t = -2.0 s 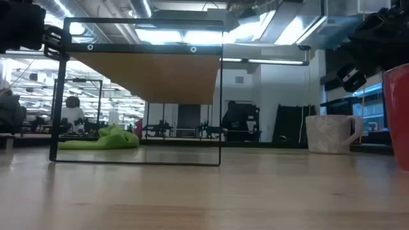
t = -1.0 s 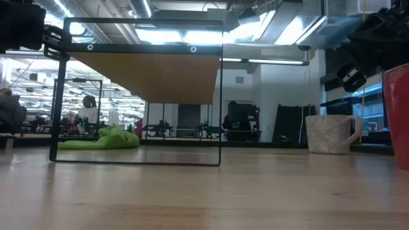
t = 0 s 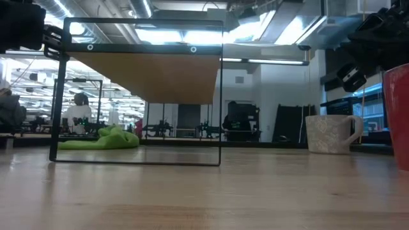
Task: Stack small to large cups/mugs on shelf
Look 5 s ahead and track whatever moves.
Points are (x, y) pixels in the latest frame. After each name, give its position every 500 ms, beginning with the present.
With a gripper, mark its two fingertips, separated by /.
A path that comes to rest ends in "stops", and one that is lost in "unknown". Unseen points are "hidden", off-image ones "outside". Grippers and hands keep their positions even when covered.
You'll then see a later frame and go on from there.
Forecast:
red mug with white handle: (401, 117) (401, 117) (401, 117) (401, 117) (401, 117) (401, 117) (401, 117) (401, 117) (401, 117) (401, 117) (393, 111)
robot's right gripper: (342, 34)/(336, 41) outside (322, 4)/(320, 10) outside outside outside outside outside outside outside outside

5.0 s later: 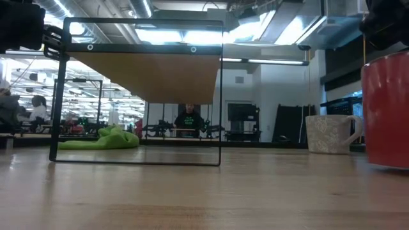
red mug with white handle: (393, 111) (342, 108) (378, 96) (380, 104) (381, 112) (383, 117) stops
robot's right gripper: outside (369, 86)/(372, 88) (401, 64)/(406, 65) (406, 72)/outside (401, 72)/outside (398, 69)/outside outside (364, 59)/(351, 67) (373, 73)/(350, 81) (365, 83)/(343, 89) (354, 86)/(351, 86)

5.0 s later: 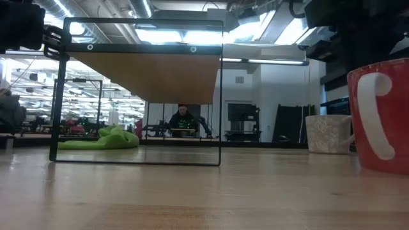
red mug with white handle: (385, 116) (362, 118) (360, 118) (360, 118) (360, 118) (355, 114) (314, 73) (273, 54) (230, 37) (207, 42) (199, 40)
robot's right gripper: (354, 86)/(351, 86) (337, 90)/(336, 91) (335, 90)/(332, 92) (337, 95)/(330, 99) (341, 104)/(336, 106) (332, 96)/(330, 98) (302, 64)/(301, 66) (267, 45)/(267, 46) (228, 30)/(228, 31) (211, 41)/(212, 42) (203, 34)/(204, 36)

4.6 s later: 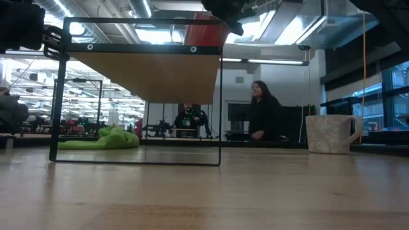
red mug with white handle: (203, 43) (198, 40) (192, 37) (190, 38) stops
robot's left gripper: (41, 14)/(38, 12) (41, 14)/(38, 13) (41, 14)/(38, 13) (41, 14)/(38, 13) (49, 16)/(47, 15) outside outside outside outside outside outside
robot's right gripper: (208, 38)/(209, 39) (200, 32)/(201, 33) (198, 33)/(199, 35) (196, 37)/(197, 39) (196, 38)/(197, 40) stops

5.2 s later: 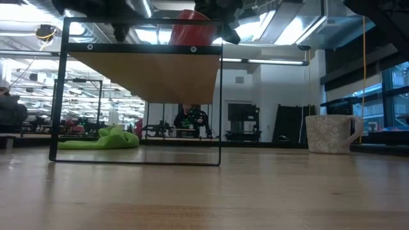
red mug with white handle: (191, 41) (196, 49) (194, 50) (192, 50) (193, 50) (194, 50) (193, 51) (192, 54) (192, 56) (192, 57) (194, 58)
robot's left gripper: (146, 22)/(146, 21) (154, 48)/(153, 48) (159, 57)/(159, 57) (162, 70)/(162, 69) (164, 70)/(164, 69) (166, 71)/(166, 70) (166, 71)/(166, 71) (165, 72)/(165, 72) (162, 77)/(162, 76) (162, 79)/(162, 79) (161, 80)/(161, 80)
robot's right gripper: (198, 40)/(199, 42) (202, 47)/(204, 49) (200, 50)/(202, 52) stops

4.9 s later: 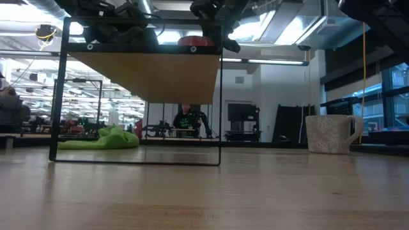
red mug with white handle: (194, 58) (194, 58) (193, 57) (193, 57) (193, 57) (193, 57) (193, 57) (193, 57) (192, 57) (188, 57) (185, 58)
robot's left gripper: (161, 80)/(161, 80) (161, 80)/(161, 80) (161, 80)/(161, 80) (162, 80)/(162, 80) (159, 68)/(159, 67) (153, 67)/(153, 66) (156, 61)/(156, 61) (157, 61)/(157, 61) (156, 63)/(156, 62) stops
robot's right gripper: (198, 51)/(201, 54) (195, 48)/(198, 52) (200, 45)/(203, 48) (219, 29)/(221, 32) (225, 38)/(225, 38) (223, 37)/(223, 37) (231, 41)/(231, 41) (214, 50)/(214, 50) (207, 54)/(207, 54) (200, 57)/(200, 57) (197, 57)/(197, 57)

